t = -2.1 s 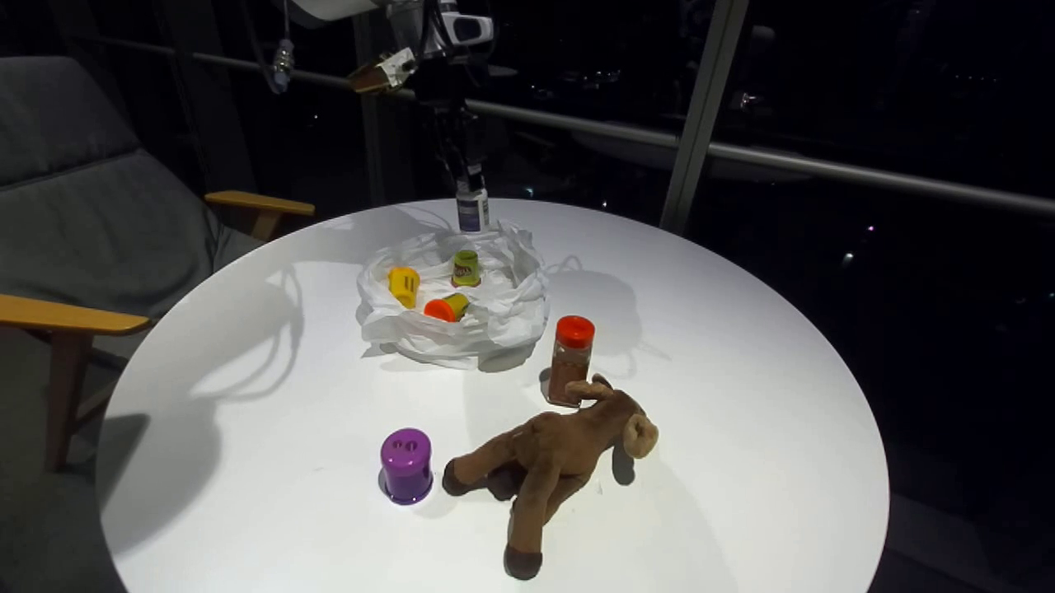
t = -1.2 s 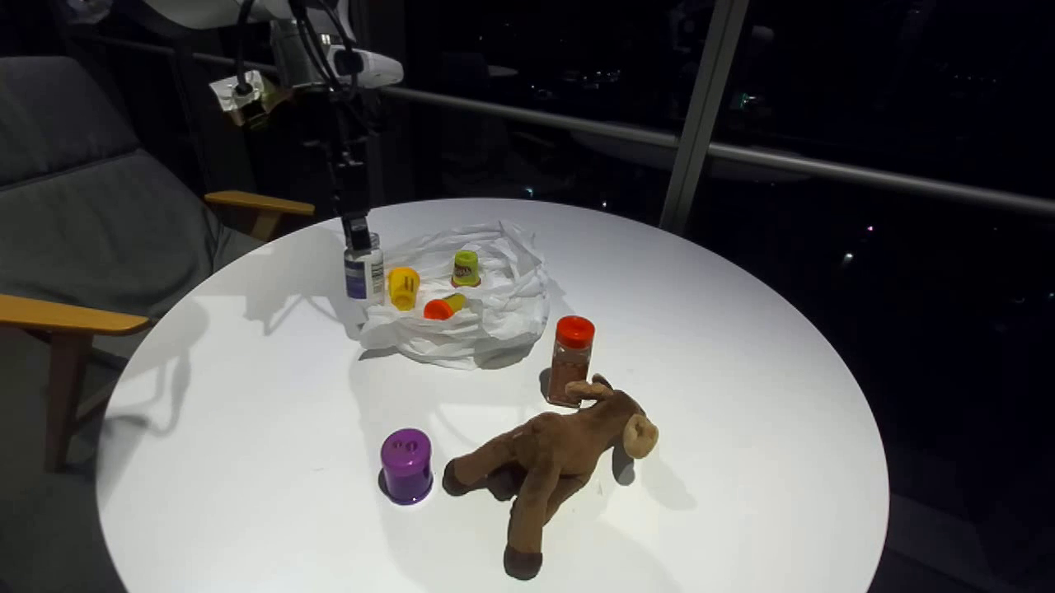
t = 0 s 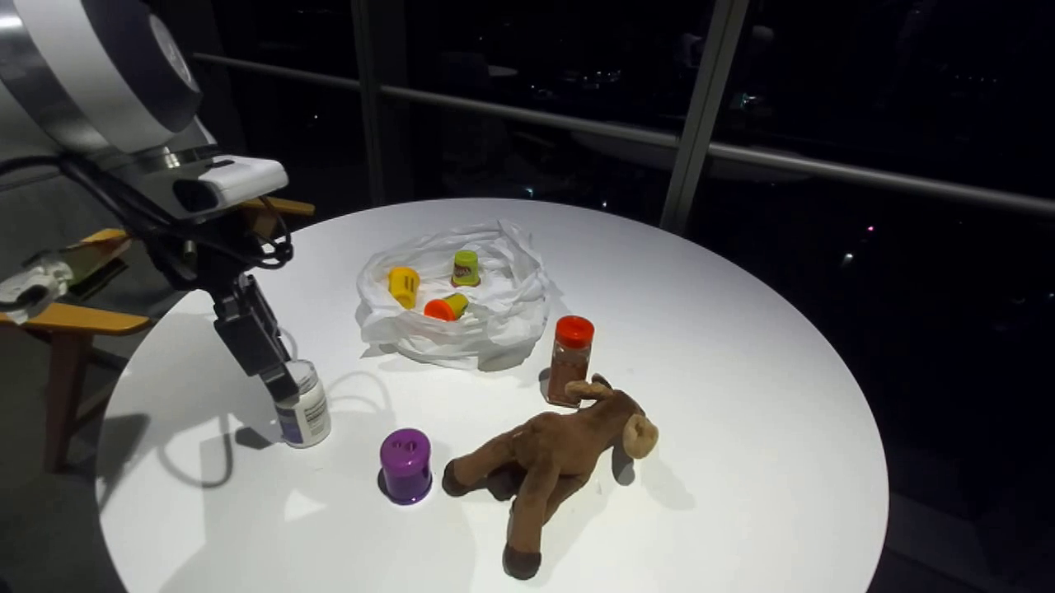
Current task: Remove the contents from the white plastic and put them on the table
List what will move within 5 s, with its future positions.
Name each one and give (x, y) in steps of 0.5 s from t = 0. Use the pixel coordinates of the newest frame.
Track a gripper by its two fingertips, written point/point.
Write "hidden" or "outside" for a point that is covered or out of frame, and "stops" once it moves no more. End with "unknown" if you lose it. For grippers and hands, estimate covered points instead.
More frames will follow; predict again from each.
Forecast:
gripper: (288, 391)/(285, 370) (327, 337)/(323, 303) (441, 228)/(411, 201) (453, 181)/(409, 165) (461, 205)/(414, 199) (461, 231)/(411, 230) (481, 246)/(431, 248) (490, 255)/(441, 257) (496, 256)/(446, 256) (488, 263)/(457, 262) (482, 264)/(460, 263)

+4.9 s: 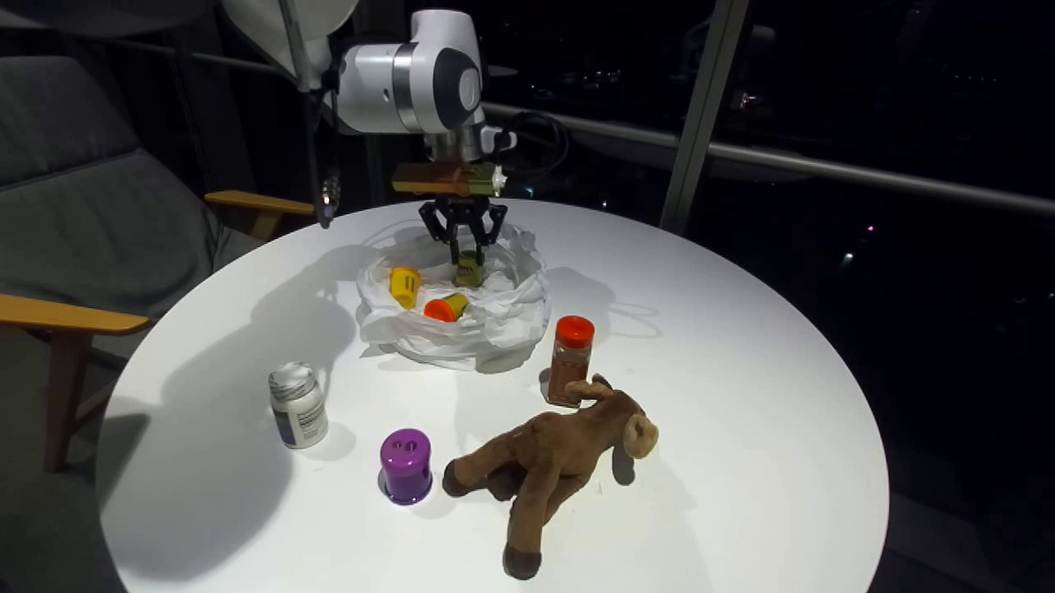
green tub with pink lid: (468, 270) (472, 245) (440, 222) (353, 228) (288, 242) (287, 278) (284, 305) stops
gripper: (482, 265)/(459, 263) (492, 234)/(470, 233) (457, 210)/(436, 211) (360, 210)/(337, 214) (292, 221)/(268, 227) (309, 264)/(284, 265) (292, 290)/(264, 288) (341, 254)/(285, 250) (447, 233)/(398, 226) (466, 272)/(423, 262) (458, 282)/(417, 273)

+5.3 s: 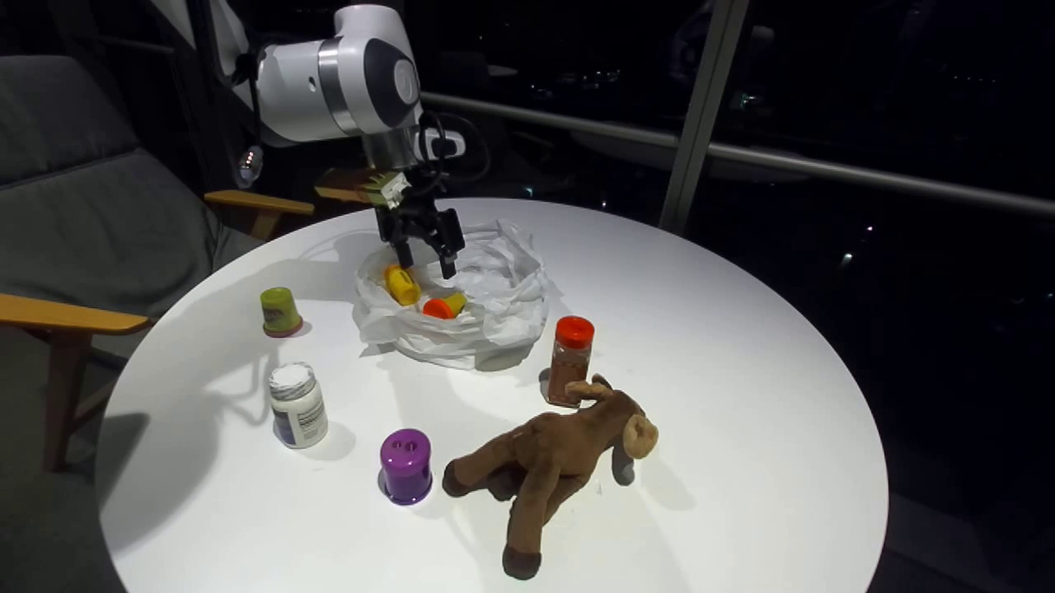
gripper: (450, 276)/(409, 267) (431, 268)/(390, 260) (430, 265)/(389, 258) (428, 274)/(383, 269) (431, 279)/(381, 280) (432, 274)/(379, 280) (445, 262)/(391, 270) (438, 269)/(383, 277) (428, 278)/(372, 287) (428, 287)/(385, 294) (431, 284)/(406, 288)

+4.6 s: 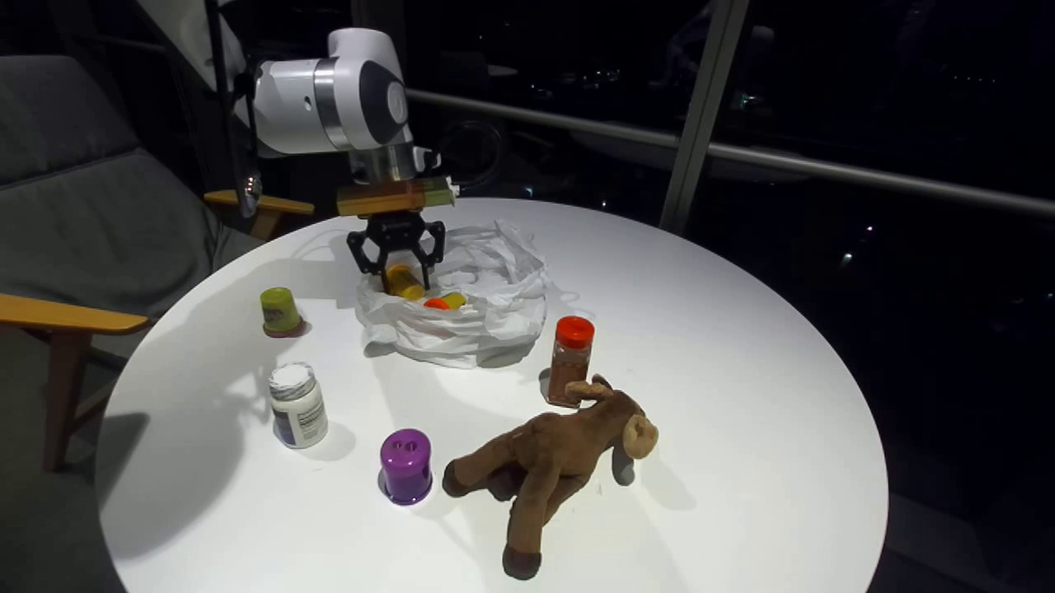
yellow tub: (402, 283) (418, 272) (390, 256) (359, 240) (314, 257) (310, 297) (301, 320) (290, 329) stops
gripper: (427, 287)/(391, 293) (434, 281)/(409, 285) (458, 246)/(432, 250) (408, 230)/(380, 235) (312, 261)/(280, 266) (318, 305)/(290, 304) (311, 331)/(285, 325) (295, 336)/(263, 329) (365, 293)/(315, 284) (444, 253)/(396, 249) (461, 278)/(412, 275)

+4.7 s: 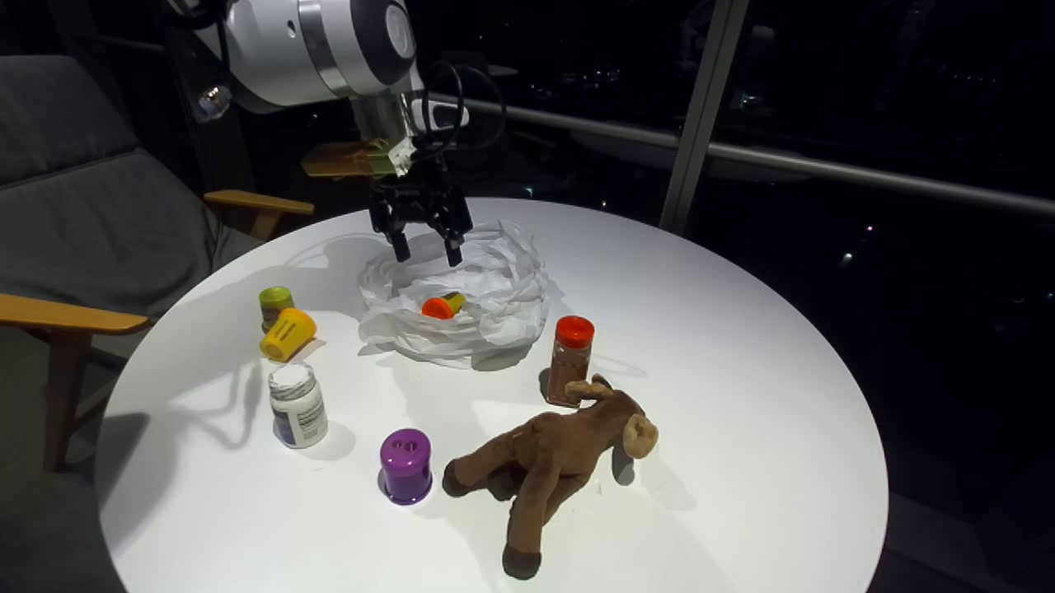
yellow tub with orange lid: (443, 308) (443, 308) (443, 308) (440, 308) (441, 308) (445, 298) (450, 285) (455, 271) (428, 246) (381, 339) (453, 382)
gripper: (455, 263)/(407, 260) (465, 285)/(417, 283) (473, 301)/(424, 299) (464, 300)/(438, 299) (467, 305)/(432, 305) (471, 307)/(425, 308) (462, 304)/(440, 304) (476, 268)/(454, 268) (462, 230)/(441, 230) (407, 335)/(392, 330) (478, 382)/(465, 371)

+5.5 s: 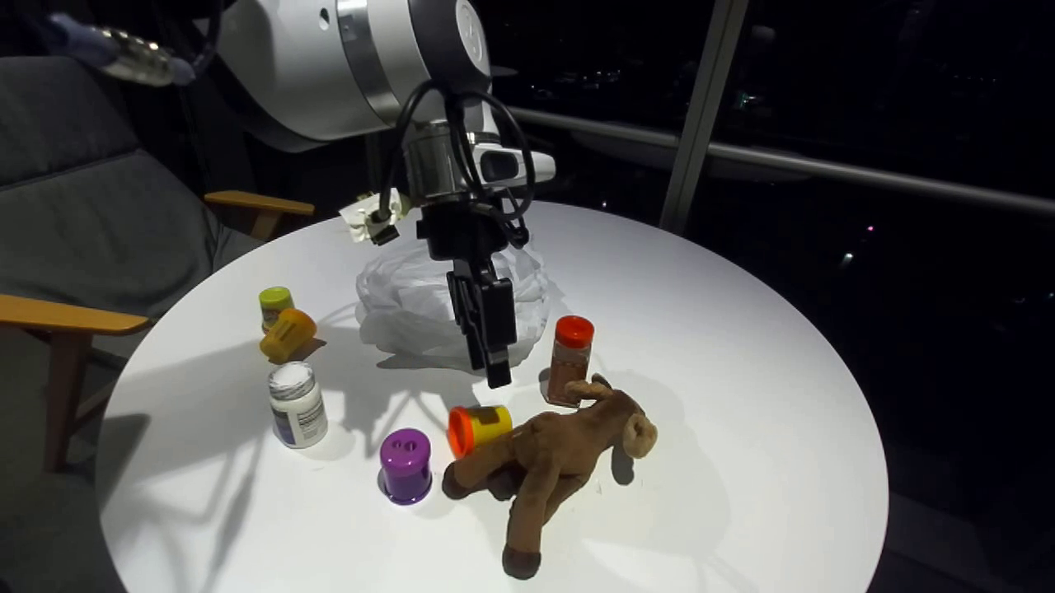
green tub with teal lid: hidden hidden hidden hidden hidden hidden hidden hidden hidden (459, 286) (452, 239)
gripper: (502, 384)/(484, 368) (501, 353)/(476, 332) (460, 236)/(431, 228) (500, 254)/(460, 247) (511, 288)/(466, 277) (488, 300)/(442, 287) (482, 322)/(436, 308) (477, 334)/(447, 324) (471, 336)/(451, 330) (481, 294)/(461, 289) (424, 235)/(406, 234)

